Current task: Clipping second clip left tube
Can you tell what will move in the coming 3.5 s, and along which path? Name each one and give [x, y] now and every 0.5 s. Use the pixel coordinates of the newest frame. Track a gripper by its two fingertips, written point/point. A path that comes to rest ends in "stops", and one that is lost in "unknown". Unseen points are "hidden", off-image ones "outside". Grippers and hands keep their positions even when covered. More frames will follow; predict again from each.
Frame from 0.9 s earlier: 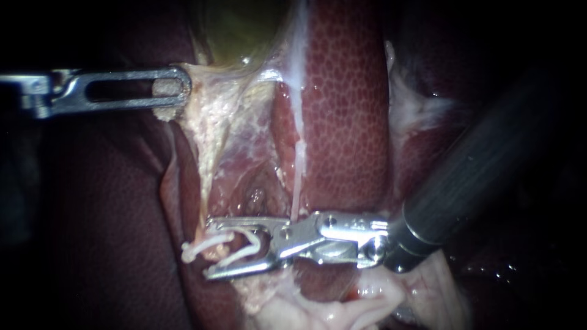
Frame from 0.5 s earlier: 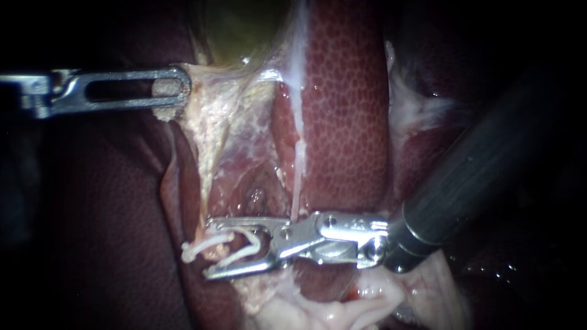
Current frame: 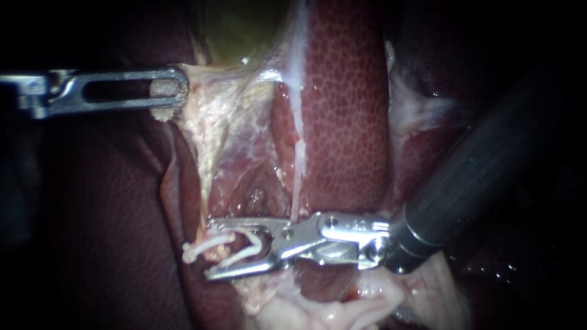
white surgical clip: [237, 246] [258, 237] [261, 227] [256, 228] [240, 237] [226, 246] [224, 247] [218, 248]
pale tube with white clip: [212, 225] [225, 224] [227, 222] [228, 222] [225, 222] [221, 225] stops
right gripper: [208, 224]/[205, 276] [227, 215]/[227, 268] [230, 204]/[230, 257] [227, 205]/[226, 258] [211, 214]/[210, 268] [193, 225]/[196, 277] [191, 227]/[194, 278] [187, 242]/[186, 258]

